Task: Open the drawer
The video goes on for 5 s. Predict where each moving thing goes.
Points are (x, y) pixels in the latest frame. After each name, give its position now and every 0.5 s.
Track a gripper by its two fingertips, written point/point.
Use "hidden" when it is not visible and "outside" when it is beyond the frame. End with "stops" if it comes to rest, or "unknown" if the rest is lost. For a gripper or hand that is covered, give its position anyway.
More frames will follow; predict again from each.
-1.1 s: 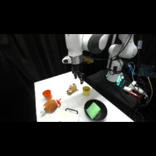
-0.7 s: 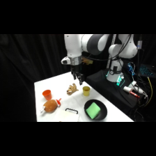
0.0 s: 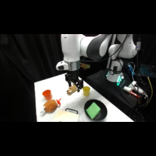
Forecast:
wooden drawer with black handle: (68, 117) (68, 117) (68, 117) (68, 117) (68, 117) (68, 117) (68, 117) (68, 117) (68, 117) (68, 116) (69, 112)
gripper: (70, 86)/(78, 91) (68, 92)/(79, 96) (64, 97)/(77, 99) (58, 99)/(71, 101) (57, 101)/(69, 103) (59, 103)/(69, 106) (61, 106)/(71, 108) (62, 109)/(72, 111) (64, 112)/(75, 114) (65, 111)/(74, 113) (65, 106)/(73, 109)

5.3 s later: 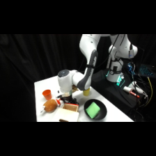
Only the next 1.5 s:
wooden drawer with black handle: (70, 110) (70, 109) (70, 107) (70, 106)
gripper: (65, 103)/(73, 105) (65, 97)/(72, 100) (64, 94)/(72, 97) (62, 87)/(70, 90)

